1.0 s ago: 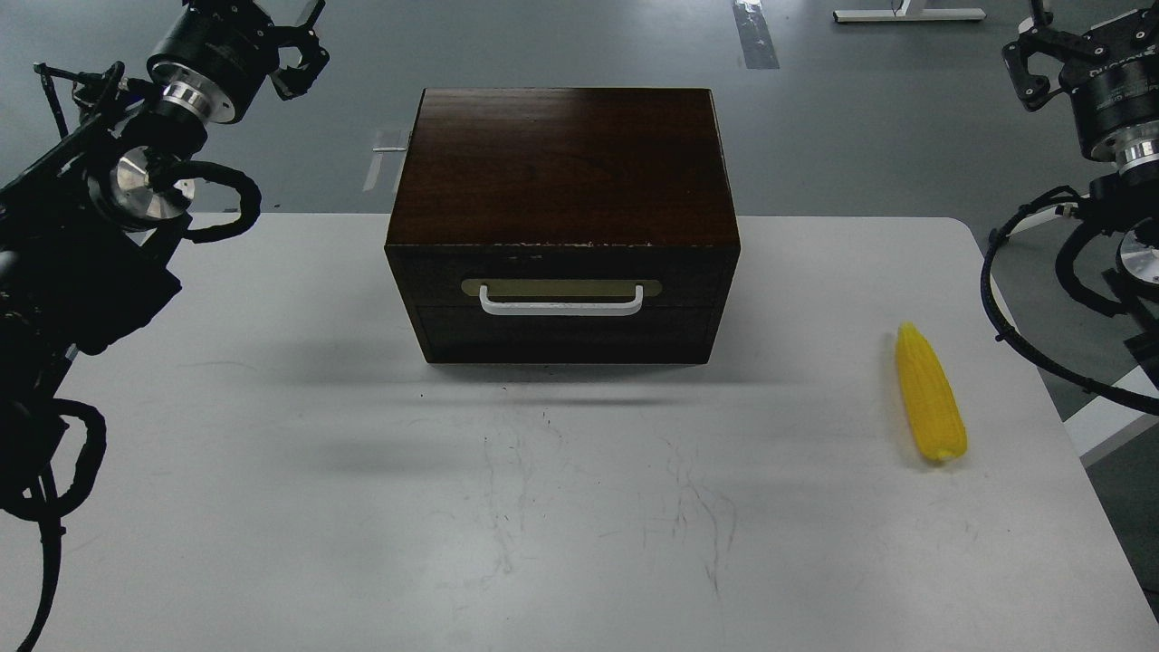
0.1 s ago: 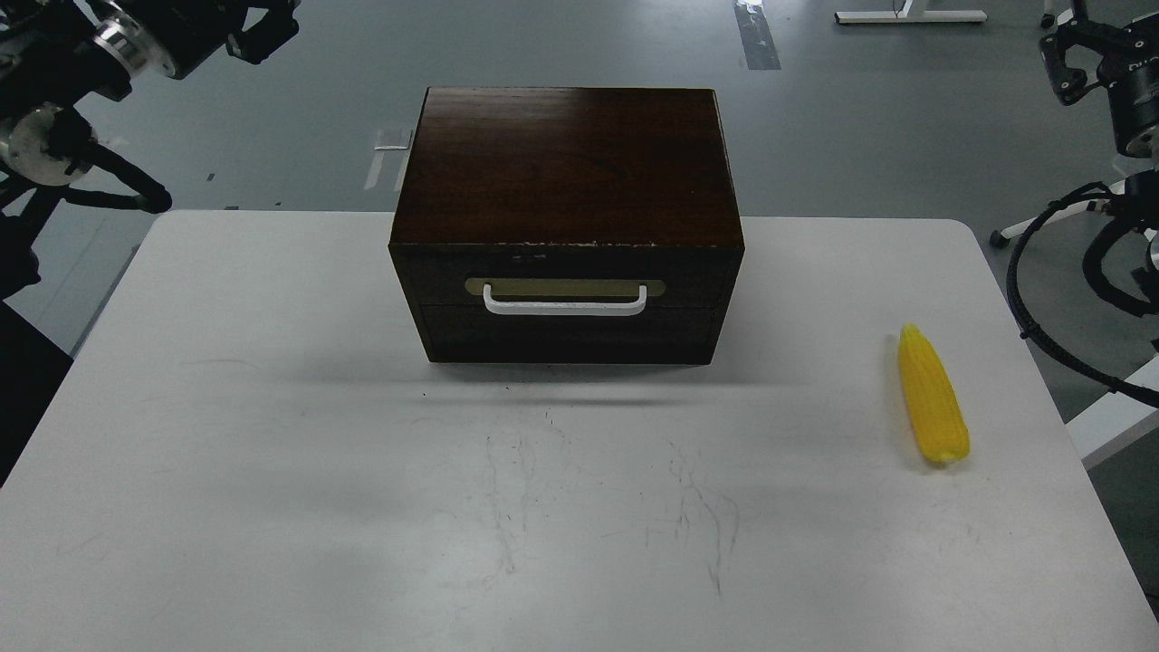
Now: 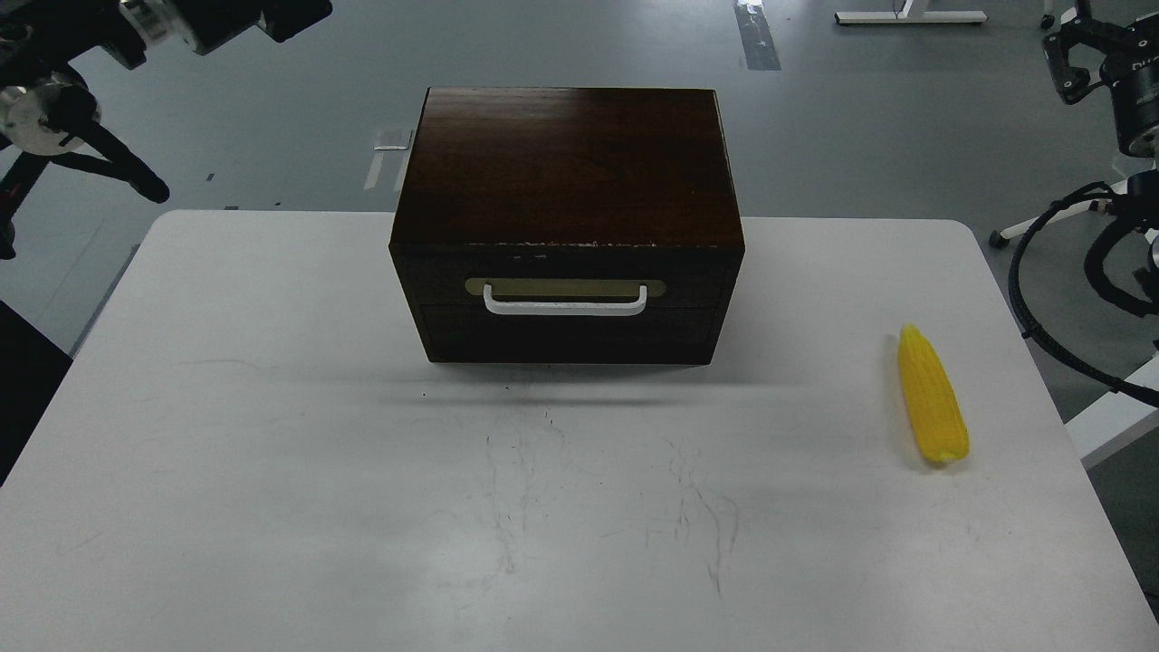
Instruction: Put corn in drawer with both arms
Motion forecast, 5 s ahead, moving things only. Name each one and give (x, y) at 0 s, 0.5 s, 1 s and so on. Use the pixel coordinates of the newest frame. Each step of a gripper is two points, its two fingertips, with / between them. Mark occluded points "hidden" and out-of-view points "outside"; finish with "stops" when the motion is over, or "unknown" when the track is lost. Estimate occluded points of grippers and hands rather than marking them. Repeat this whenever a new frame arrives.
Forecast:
wooden drawer with white handle: (563, 290) (563, 290) (563, 290) (563, 290) (563, 290) (565, 293) (567, 304) (569, 322) (565, 342) stops
robot's left gripper: outside (650, 205)/(602, 145) (613, 366)/(599, 288) (585, 360)/(570, 286) (556, 368)/(546, 299) (563, 377)/(557, 323) (567, 405)/(566, 359) (582, 443)/(586, 393) (587, 476)/(600, 389) (719, 205)/(671, 151) outside
robot's right gripper: outside outside outside outside outside outside outside outside outside outside (1005, 23)/(1000, 102)

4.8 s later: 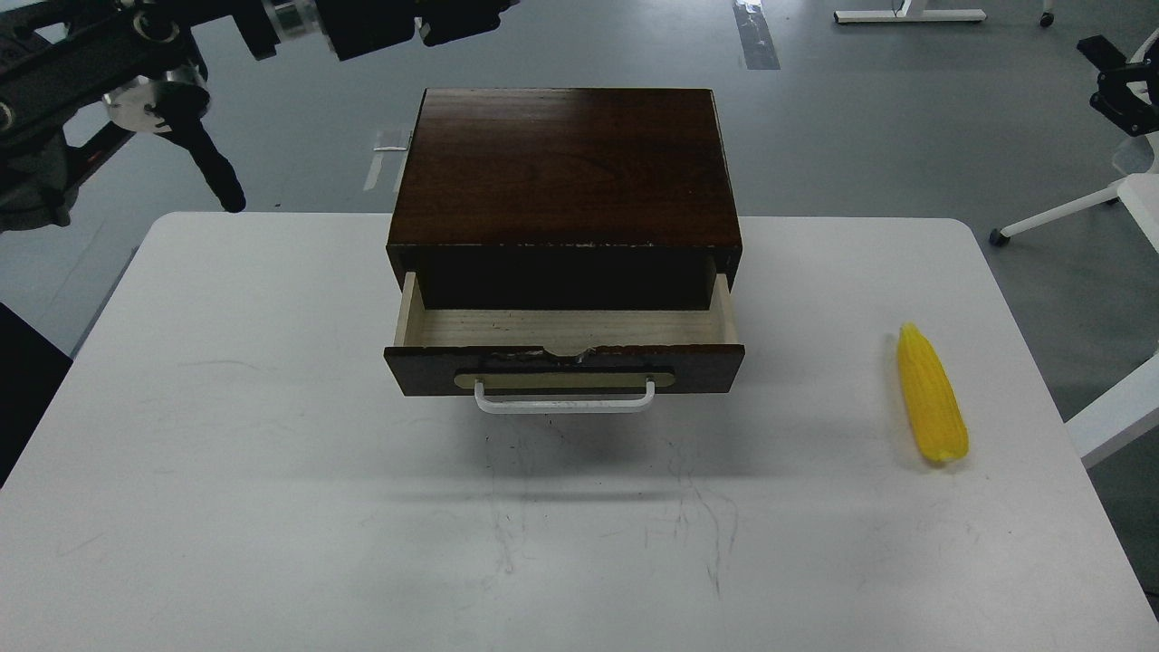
yellow corn cob: (931, 395) (931, 395) (931, 395) (912, 332) (886, 248) (692, 181) (591, 261) (563, 318) stops
robot's right gripper: outside/(1097, 33) (945, 185)/(994, 224) (896, 348)/(958, 356) (907, 373)/(922, 374) (871, 225)/(871, 225) (659, 130)/(659, 130) (553, 294)/(557, 270) (552, 347)/(563, 269) (420, 129)/(482, 64) outside outside

